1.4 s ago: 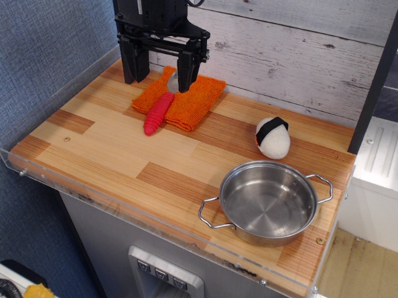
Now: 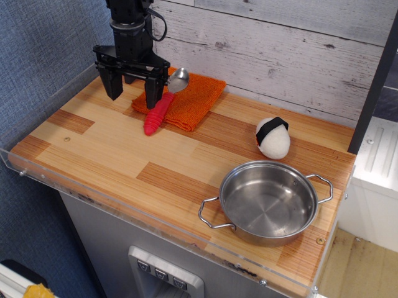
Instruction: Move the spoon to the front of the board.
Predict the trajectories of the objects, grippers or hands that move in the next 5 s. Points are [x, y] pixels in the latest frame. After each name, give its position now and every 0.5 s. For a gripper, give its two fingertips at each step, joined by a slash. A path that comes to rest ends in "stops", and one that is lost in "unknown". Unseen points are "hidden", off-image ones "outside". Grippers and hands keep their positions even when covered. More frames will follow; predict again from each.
red-handled spoon: [164, 102] [164, 102] [164, 102] [163, 102] [163, 102] [161, 100] [151, 94] [132, 91] [118, 114] [110, 131] [110, 139]
black robot gripper: [114, 100]/[152, 109] [118, 103]/[157, 110] [130, 109]/[168, 115] [137, 109]/[164, 115] [144, 111]/[163, 114] [146, 110]/[161, 113] [135, 103]/[150, 107] [115, 99]/[131, 103] [97, 123]/[113, 127] [88, 139]/[104, 144] [88, 146]/[103, 151]

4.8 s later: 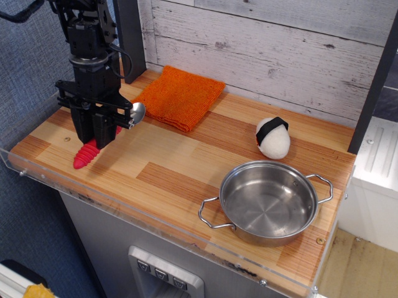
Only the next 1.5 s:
red-handled spoon: [108, 136] [112, 143] stops
black robot gripper: [86, 143]/[101, 149] [90, 150]/[106, 155] [80, 126]/[106, 136] [66, 94]/[105, 110]

